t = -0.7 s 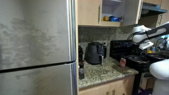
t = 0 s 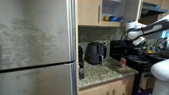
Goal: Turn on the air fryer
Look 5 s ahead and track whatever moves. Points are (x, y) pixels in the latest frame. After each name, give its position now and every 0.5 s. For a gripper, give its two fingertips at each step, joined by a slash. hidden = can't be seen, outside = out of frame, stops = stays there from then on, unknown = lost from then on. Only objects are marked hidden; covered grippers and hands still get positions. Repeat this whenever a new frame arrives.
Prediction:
gripper: (130, 49)/(126, 53) (115, 43)/(112, 46) (111, 45)/(108, 48) (105, 47)/(102, 49) (102, 50)/(100, 50) (102, 52)/(99, 52) (103, 56)/(99, 55) (105, 55)/(100, 55) (104, 54)/(100, 53) stops

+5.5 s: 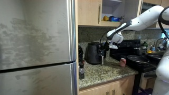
gripper: (104, 53)/(100, 52) (104, 52)/(99, 52) (104, 52)/(99, 52) (102, 52)/(98, 51) (102, 52)/(98, 52) (101, 53)/(97, 53) (102, 54)/(98, 53) (102, 53)/(98, 53) (101, 54)/(97, 54) (101, 54)/(97, 54) (99, 53)/(95, 53)

